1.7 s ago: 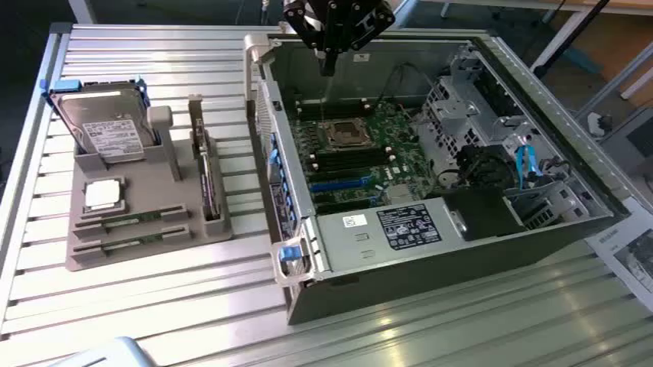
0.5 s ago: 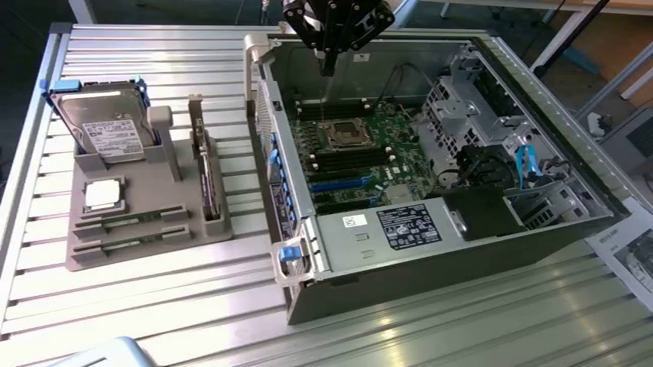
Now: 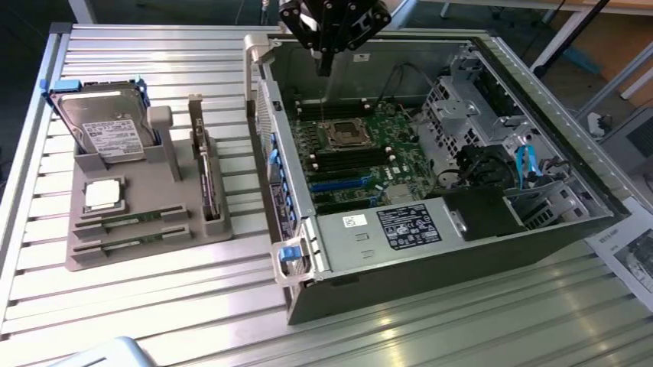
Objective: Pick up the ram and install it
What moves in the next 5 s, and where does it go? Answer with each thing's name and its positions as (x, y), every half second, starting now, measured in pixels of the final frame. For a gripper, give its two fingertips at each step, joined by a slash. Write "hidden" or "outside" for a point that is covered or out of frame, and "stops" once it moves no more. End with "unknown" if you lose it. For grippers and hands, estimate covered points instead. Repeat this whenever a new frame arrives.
black robot gripper: (320, 74)/(326, 74) (315, 75)/(321, 75) (310, 75)/(316, 75) (306, 75)/(312, 75) (300, 75)/(306, 75) (295, 76)/(301, 76) (290, 76)/(296, 76) (285, 76)/(291, 76) (281, 76)/(287, 76) (275, 77)/(281, 77) (269, 77)/(276, 77)

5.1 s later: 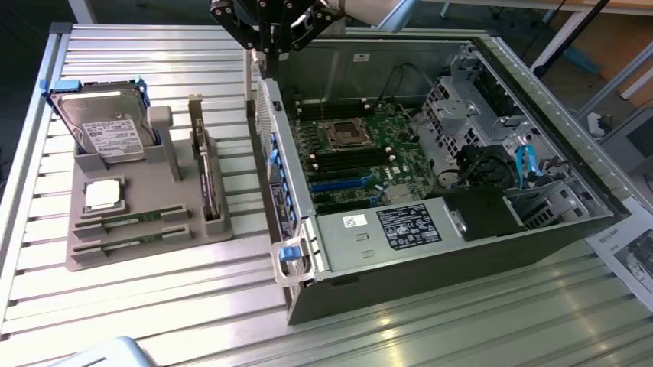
black robot gripper: (268, 77)/(274, 77) (261, 77)/(267, 77) (254, 78)/(260, 78) (246, 78)/(253, 78) (239, 79)/(245, 79) (231, 79)/(238, 79) (222, 79)/(228, 79) (210, 80)/(216, 80) (199, 80)/(206, 80) (188, 80)/(195, 80) (177, 81)/(184, 81)

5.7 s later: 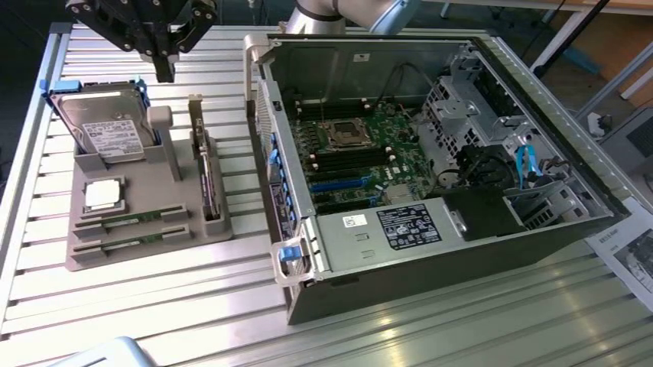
black robot gripper: (162, 82)/(169, 82) (153, 82)/(160, 82) (142, 83)/(149, 82) (127, 83)/(134, 83) (116, 83)/(123, 83) (104, 84)/(111, 84) (95, 85)/(102, 84) (93, 85)/(100, 85) (93, 85)/(100, 85) (93, 87)/(100, 87) (92, 92)/(99, 92)

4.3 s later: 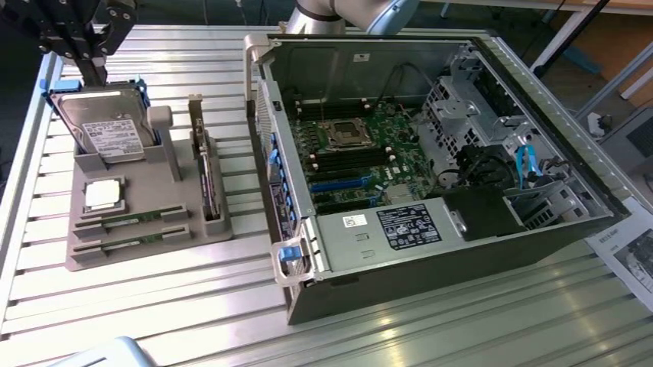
black robot gripper: (93, 86)/(100, 86) (92, 90)/(99, 90) (91, 96)/(98, 96) (90, 104)/(97, 103) (88, 110)/(97, 109) (88, 116)/(96, 115) stops

